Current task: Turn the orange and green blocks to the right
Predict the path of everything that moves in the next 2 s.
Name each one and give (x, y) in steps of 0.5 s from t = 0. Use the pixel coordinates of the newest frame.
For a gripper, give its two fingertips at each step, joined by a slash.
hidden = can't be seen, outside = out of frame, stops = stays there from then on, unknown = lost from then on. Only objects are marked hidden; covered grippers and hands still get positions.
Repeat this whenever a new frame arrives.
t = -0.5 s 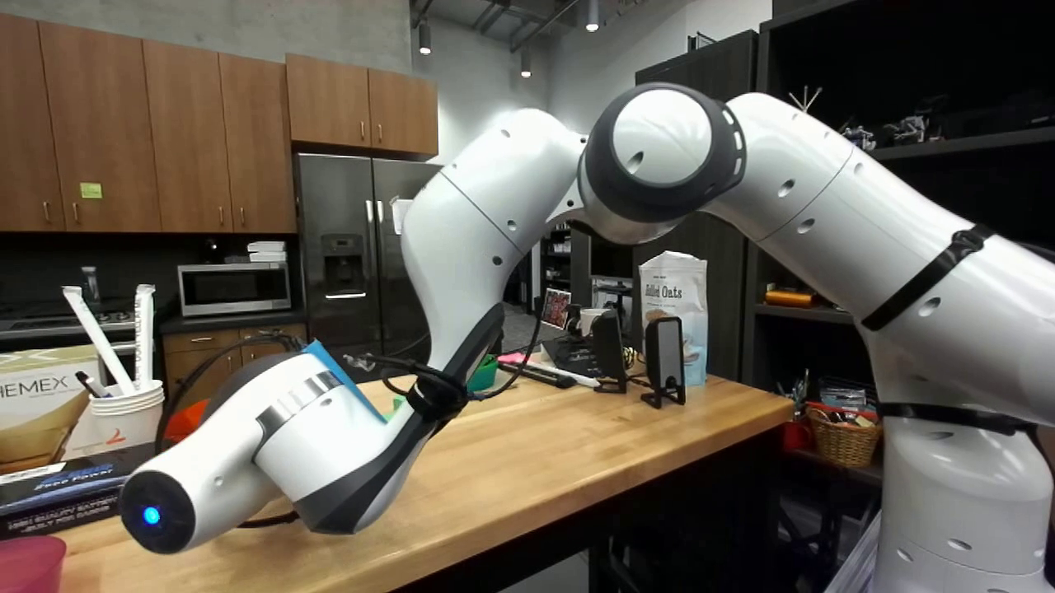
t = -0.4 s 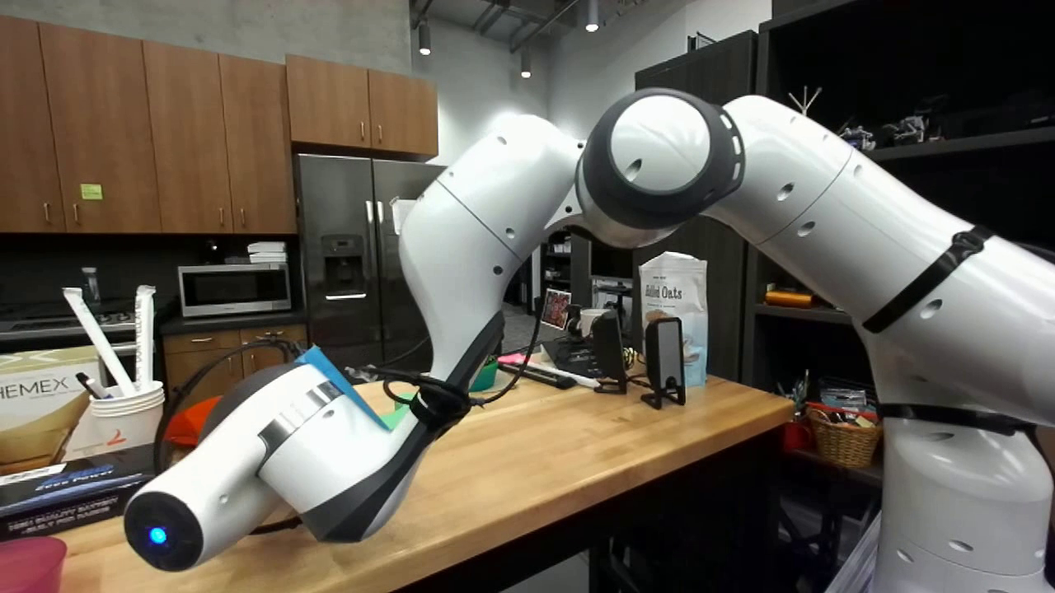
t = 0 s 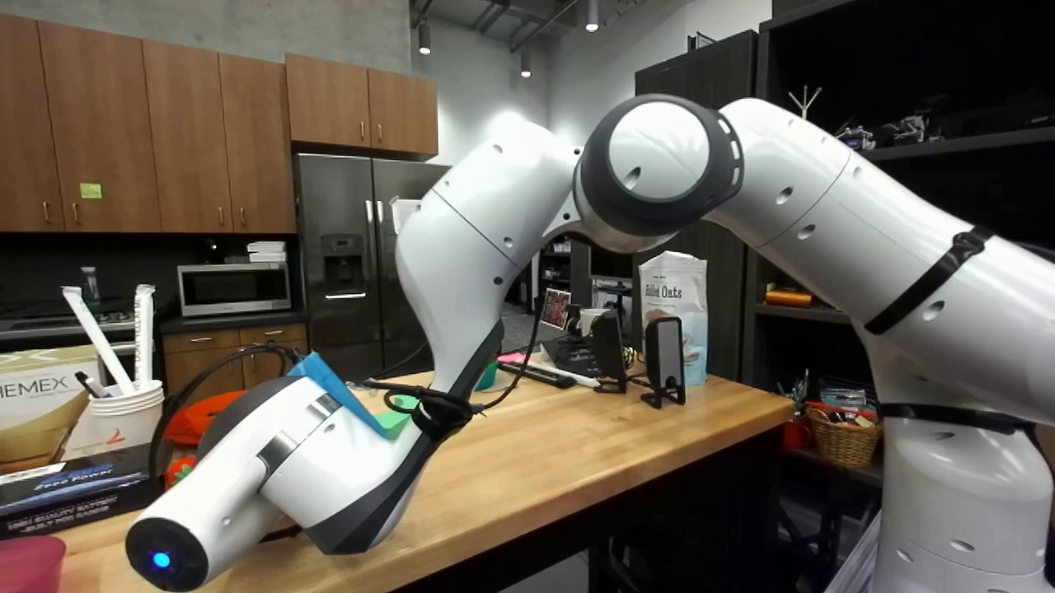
gripper: (330, 387)/(365, 428) (329, 386)/(365, 428) (340, 353)/(371, 400) (377, 304)/(403, 357) (409, 259)/(431, 316)

